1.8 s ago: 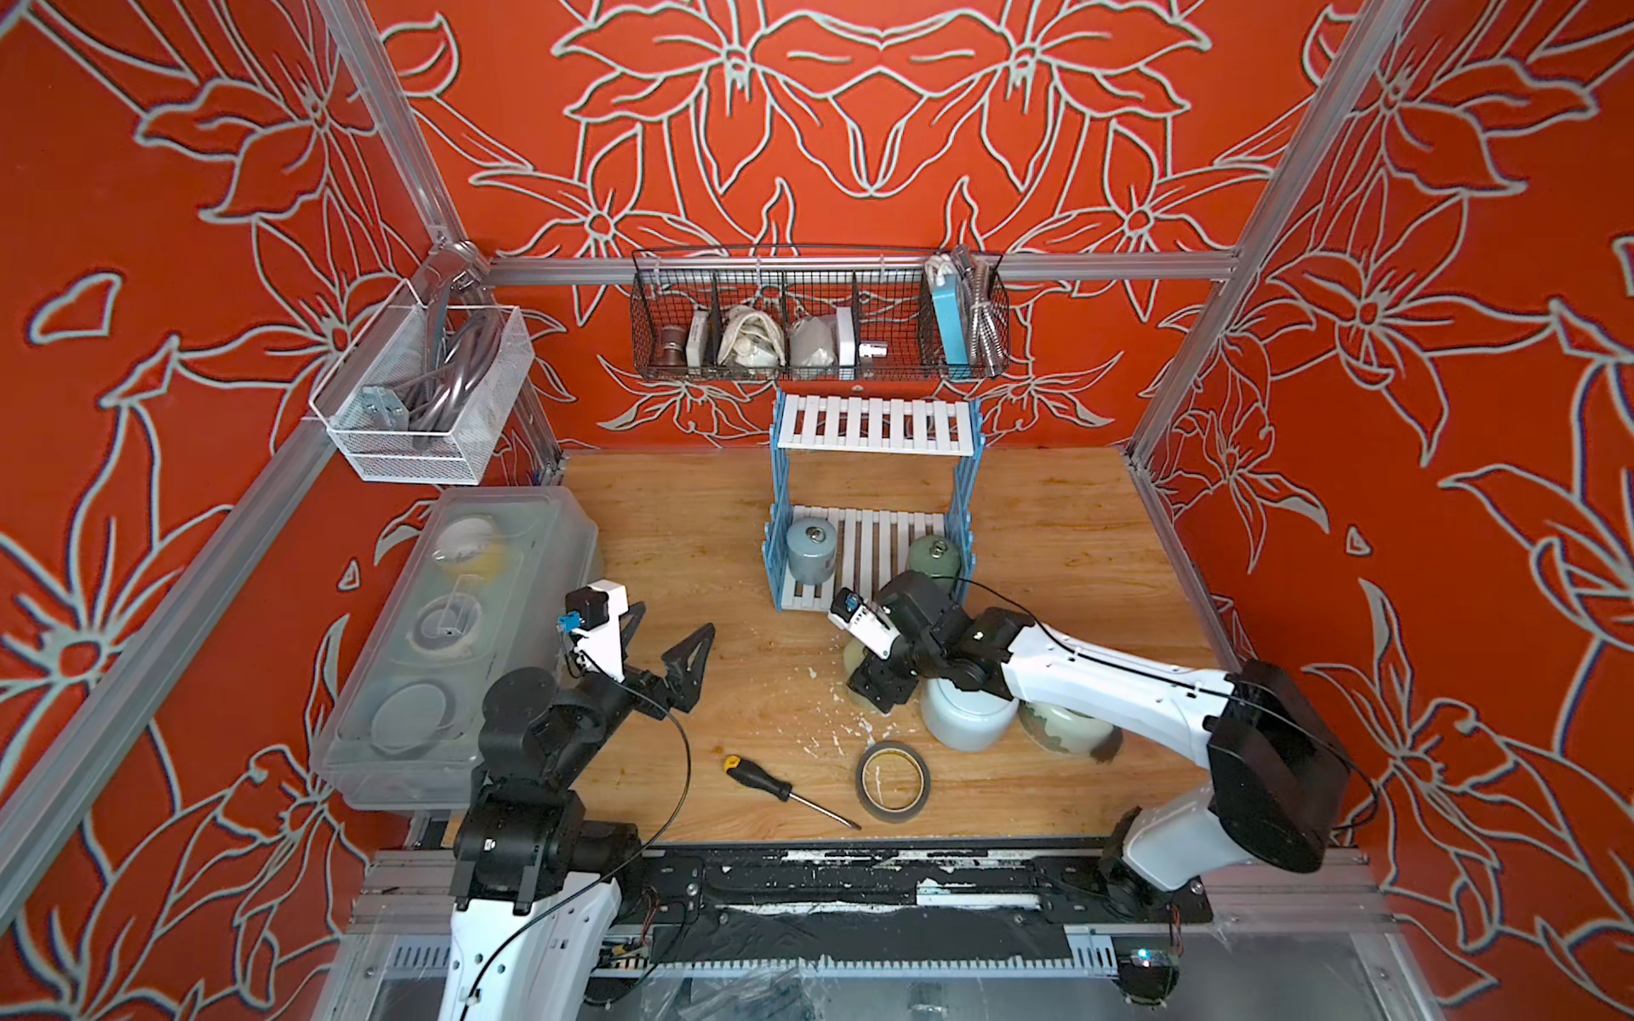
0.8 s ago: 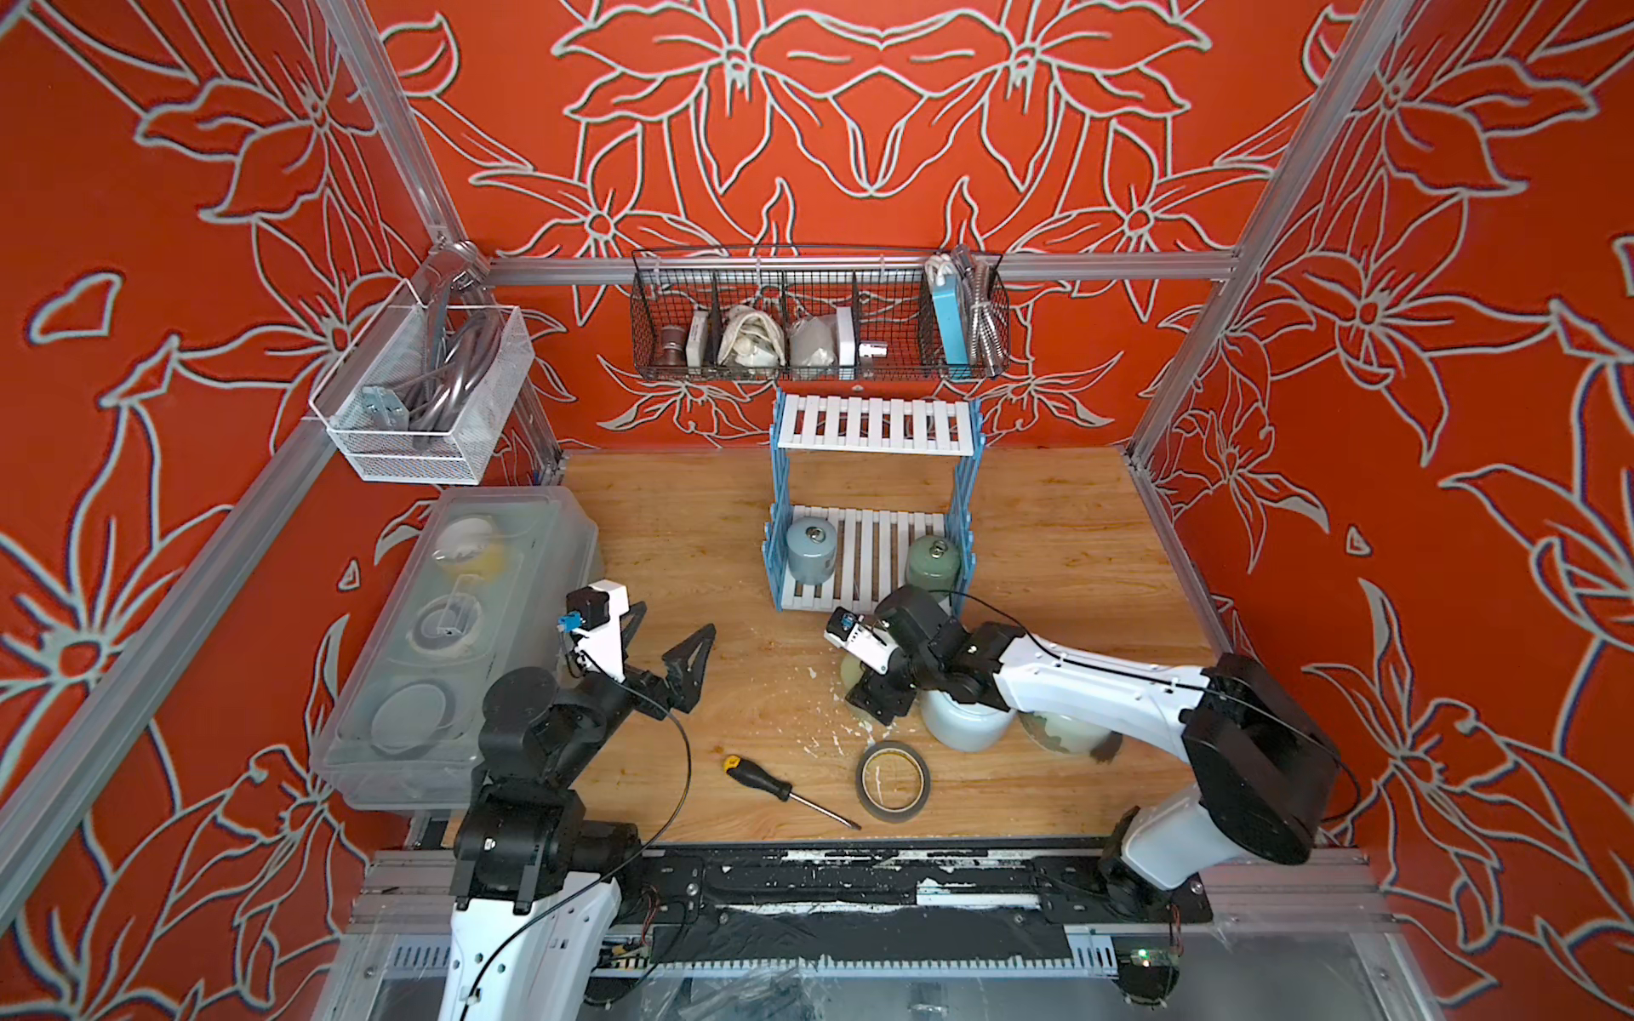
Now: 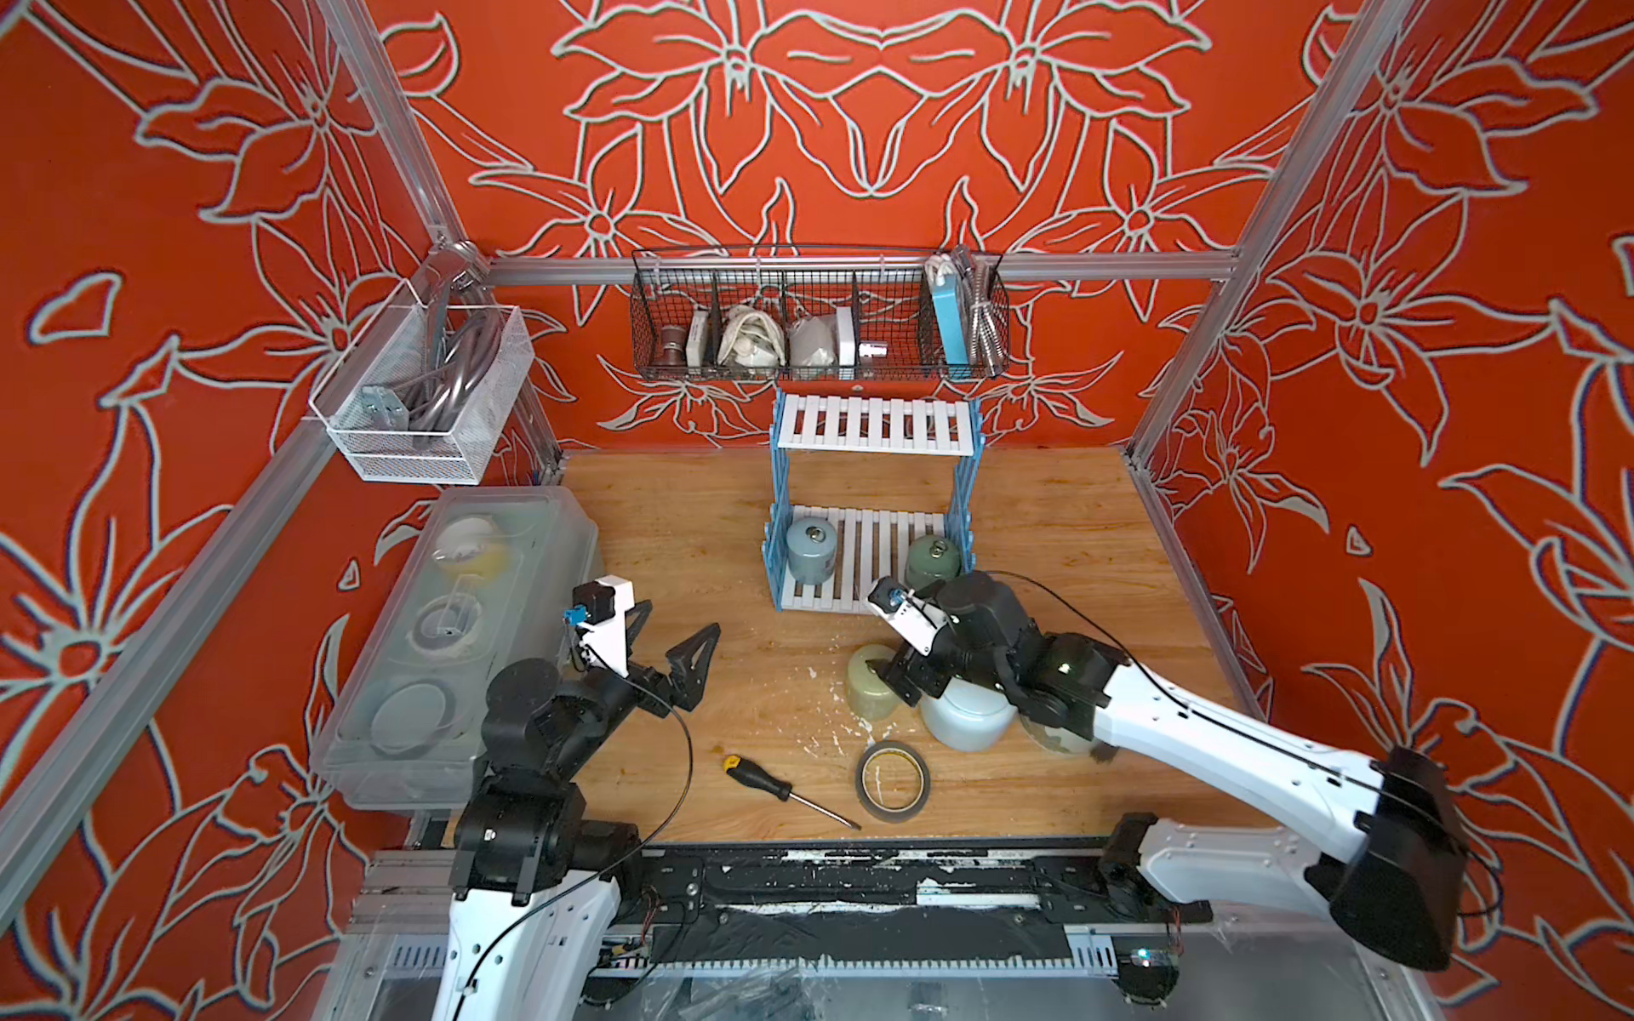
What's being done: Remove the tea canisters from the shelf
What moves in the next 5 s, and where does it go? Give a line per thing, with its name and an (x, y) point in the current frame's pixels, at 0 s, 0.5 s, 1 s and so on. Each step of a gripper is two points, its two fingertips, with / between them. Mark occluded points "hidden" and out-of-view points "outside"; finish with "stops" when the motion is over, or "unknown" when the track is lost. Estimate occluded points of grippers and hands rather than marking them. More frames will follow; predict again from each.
robot's left gripper: (654, 604)/(717, 627) (689, 587)/(747, 616) (738, 546)/(786, 593) (813, 535)/(848, 589) (862, 535)/(893, 590) (889, 533)/(917, 584) (915, 539)/(940, 588) (922, 539)/(947, 585) (925, 545)/(946, 584) (920, 555)/(940, 593) (913, 539)/(935, 581)
robot's right gripper: (870, 663)/(909, 602) (927, 650)/(977, 591) (992, 644)/(1054, 594) (1039, 662)/(1111, 620) (1048, 654)/(1127, 618) stops

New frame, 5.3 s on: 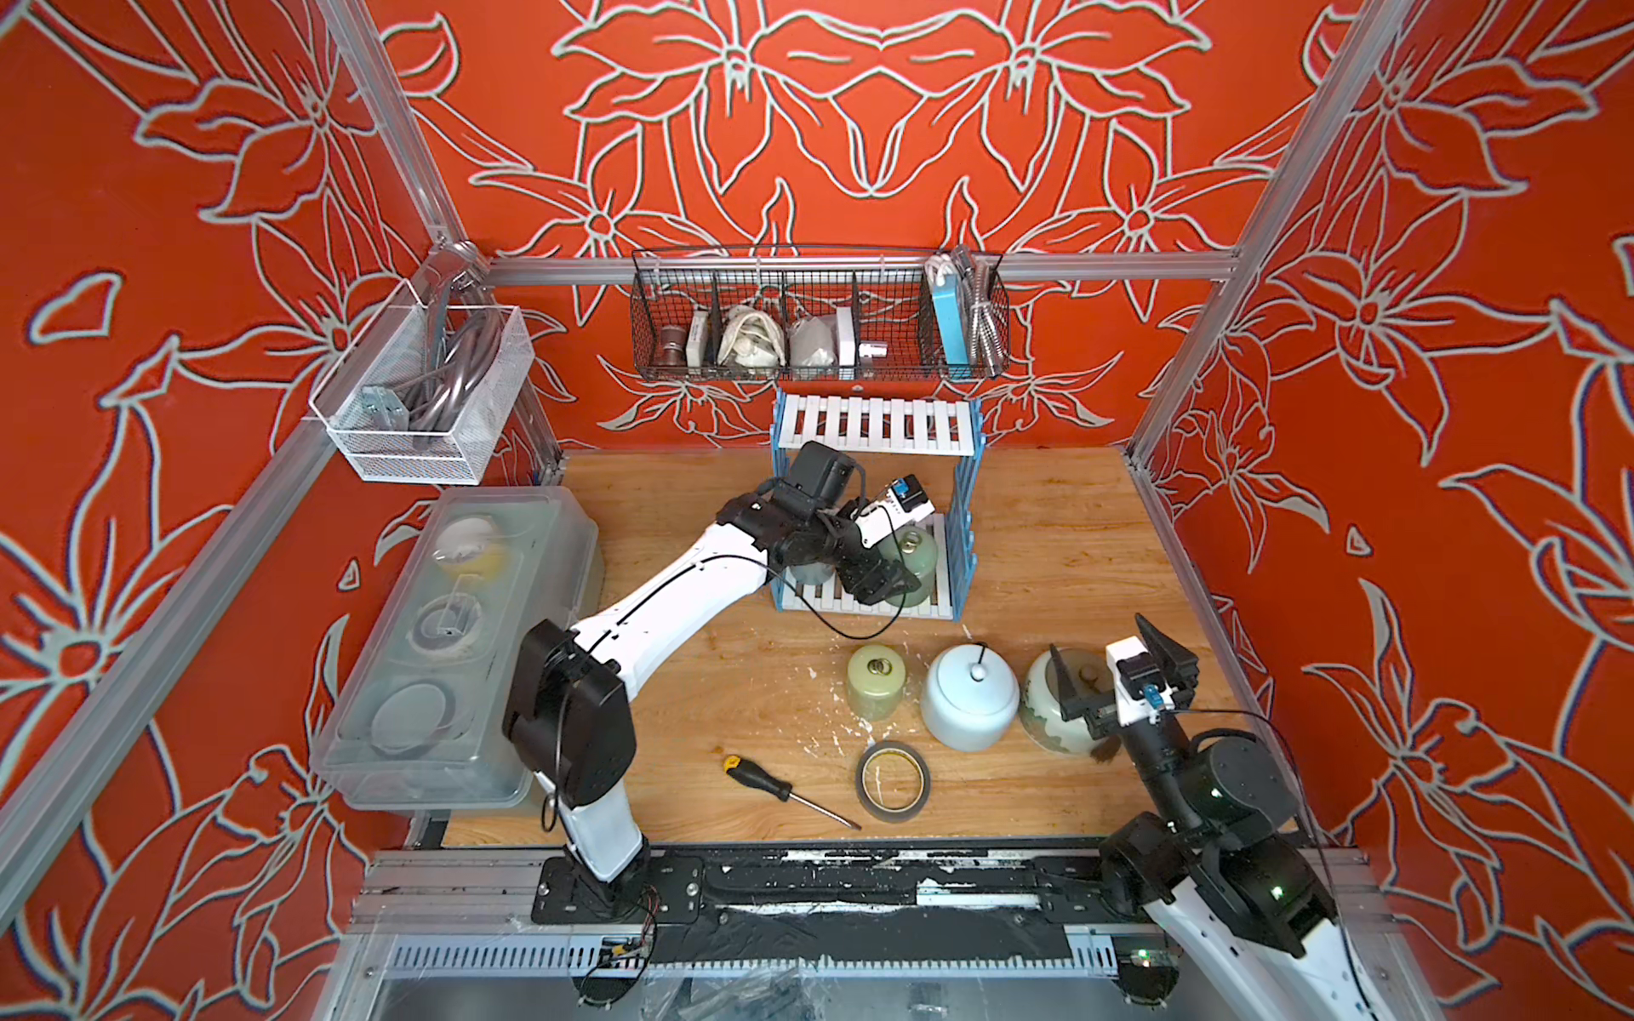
dark green tea canister: (909, 564) (843, 592) (805, 646) (799, 666) stops
robot's left gripper: (893, 536)/(916, 582) (827, 559)/(852, 606) (786, 620)/(812, 666) (783, 642)/(808, 686) (787, 642)/(811, 686) (788, 645)/(809, 691) (786, 625)/(813, 683) (757, 601)/(797, 659) (696, 584)/(753, 625) (627, 598)/(697, 615) (614, 605)/(685, 618)
robot's right gripper: (1051, 645)/(1132, 616) (1052, 645)/(1133, 616) (1050, 644)/(1130, 615) (1048, 644)/(1129, 615) (1047, 645)/(1127, 615) (1046, 645)/(1125, 615) (1045, 646)/(1124, 615) (1037, 644)/(1113, 606) (991, 609)/(1055, 561) (913, 574)/(966, 528) (858, 569)/(904, 525)

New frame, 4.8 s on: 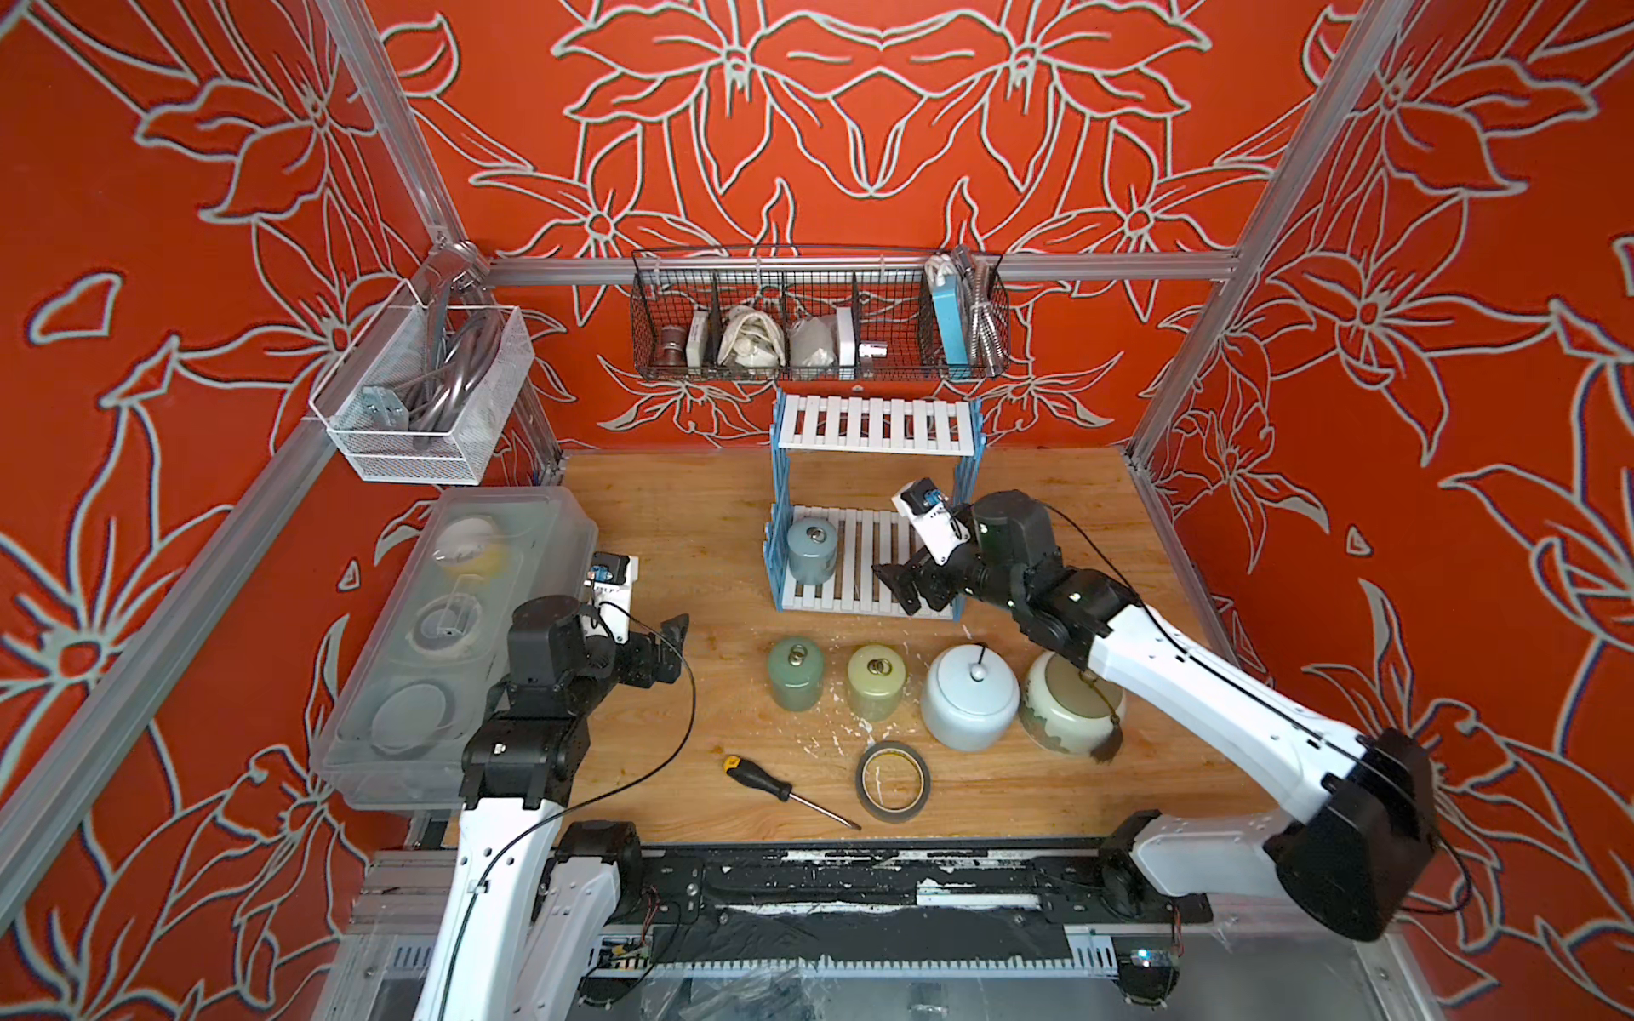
blue-grey tea canister: (812, 546) (812, 546) (812, 546) (812, 546) (812, 546) (823, 562) (812, 581) (782, 597) (727, 618) (713, 641) (712, 652)
robot's left gripper: (615, 605)/(686, 618) (608, 605)/(680, 617) (602, 605)/(675, 616) (605, 606)/(677, 617) (605, 604)/(678, 616) (606, 604)/(679, 617) (604, 605)/(677, 616) (577, 603)/(655, 606) (558, 604)/(638, 602) stops
robot's right gripper: (874, 569)/(923, 524) (836, 566)/(880, 524) (809, 572)/(849, 533) (794, 562)/(832, 527) (786, 551)/(820, 520) (801, 567)/(836, 536) (802, 589)/(837, 550) (767, 613)/(799, 565) (699, 636)/(727, 585) (689, 652)/(715, 606) (692, 664)/(718, 618)

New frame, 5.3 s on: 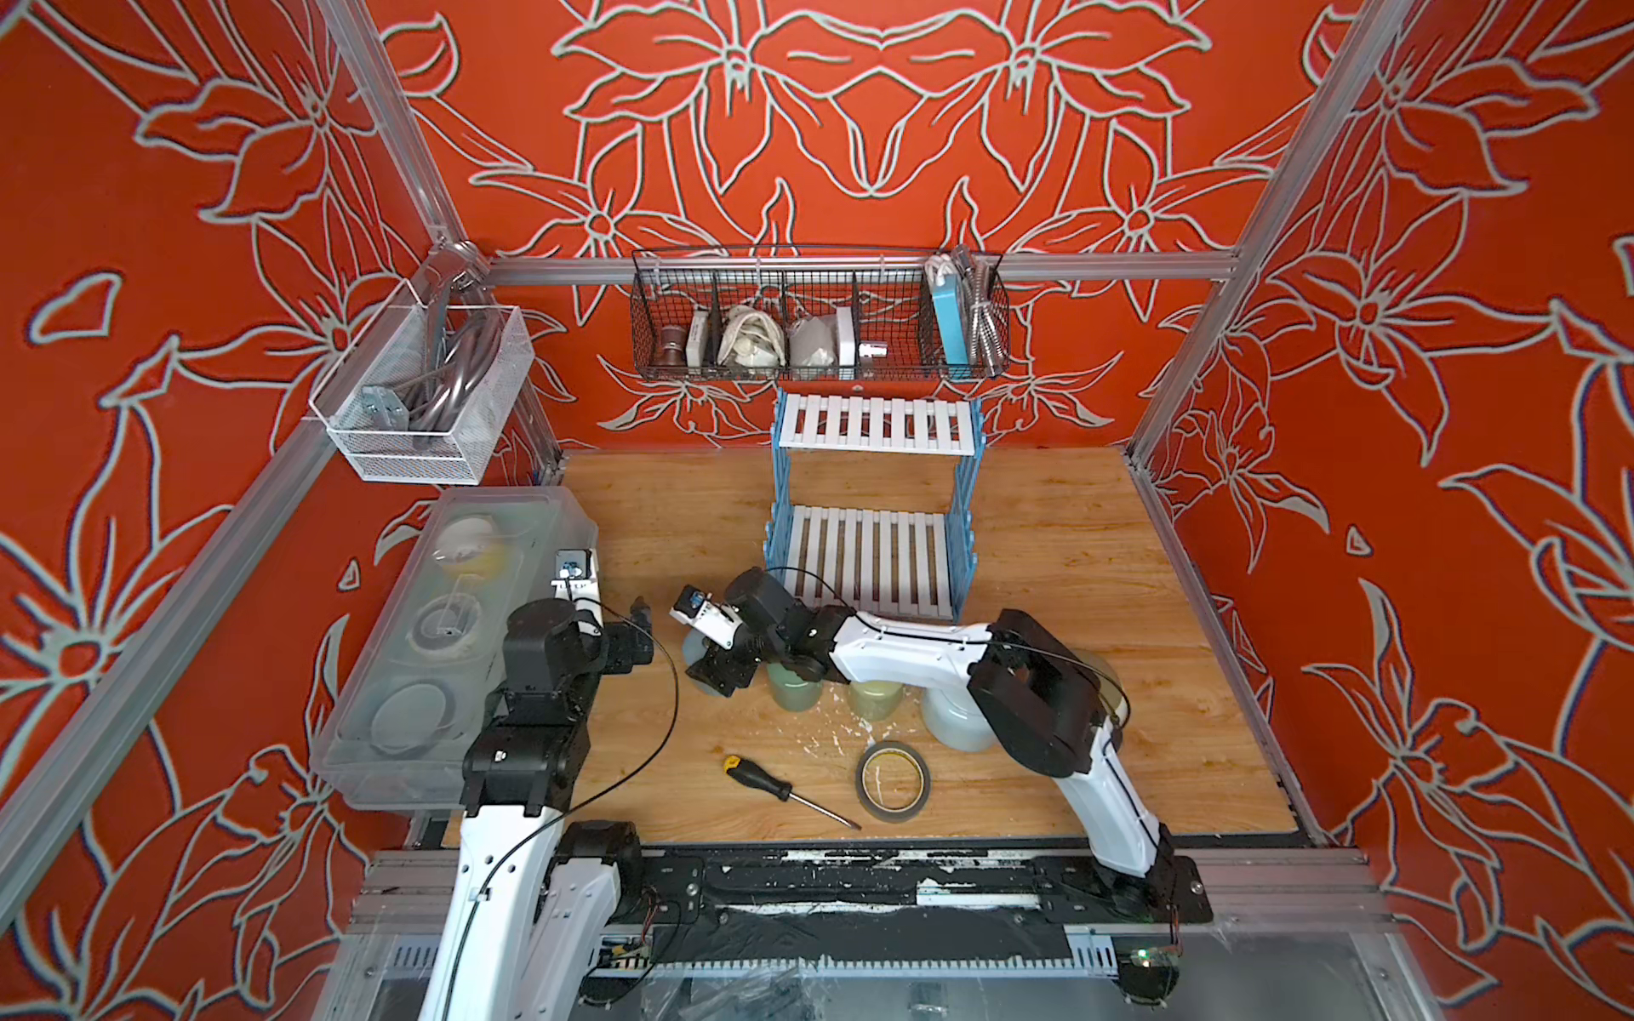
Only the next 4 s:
robot's left gripper: (559, 602)/(639, 600) (560, 602)/(640, 600) (574, 600)/(652, 601) (607, 579)/(682, 590) (654, 569)/(718, 585) (676, 580)/(734, 595) (658, 569)/(717, 579) (658, 586)/(716, 593) (650, 584)/(710, 588)
robot's right gripper: (688, 672)/(712, 624) (681, 675)/(710, 616) (722, 662)/(757, 599) (809, 623)/(854, 564) (921, 583)/(982, 543) (1005, 572)/(1075, 551) (1033, 579)/(1101, 572) (1046, 583)/(1115, 580) (1048, 584)/(1116, 585)

